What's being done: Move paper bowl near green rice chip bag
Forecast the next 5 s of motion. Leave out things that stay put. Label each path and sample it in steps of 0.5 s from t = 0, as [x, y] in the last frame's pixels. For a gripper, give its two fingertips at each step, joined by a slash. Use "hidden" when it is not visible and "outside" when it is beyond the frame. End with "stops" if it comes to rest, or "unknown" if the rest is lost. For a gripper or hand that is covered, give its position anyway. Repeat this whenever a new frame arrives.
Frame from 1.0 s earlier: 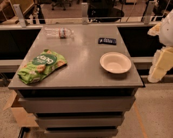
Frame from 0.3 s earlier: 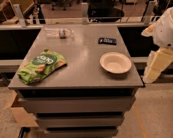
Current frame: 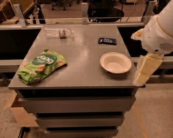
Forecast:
white paper bowl: [116, 63] [116, 63] [116, 63] [116, 63] [113, 64] [110, 65] [109, 63] [105, 61] [96, 57] [76, 56] [65, 60]
robot gripper: [132, 37]/[137, 84] [118, 45]/[123, 89] [111, 52]/[116, 93] [109, 60]/[112, 95] [108, 68]/[111, 89] [108, 71]/[110, 80] [109, 65]/[110, 72] [106, 61]/[107, 68] [98, 59]/[100, 66] [78, 58]/[81, 65] [67, 62]/[70, 69]

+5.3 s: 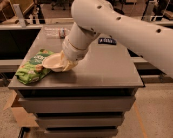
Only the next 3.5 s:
green rice chip bag: [38, 66] [34, 67] [33, 67] stops
robot gripper: [60, 64]/[63, 71] [59, 68]/[62, 74] [58, 70]/[61, 75] [58, 70]/[61, 76] [55, 65]/[61, 76] [54, 57]/[69, 85] [60, 51]/[77, 87] [66, 48]/[81, 87]

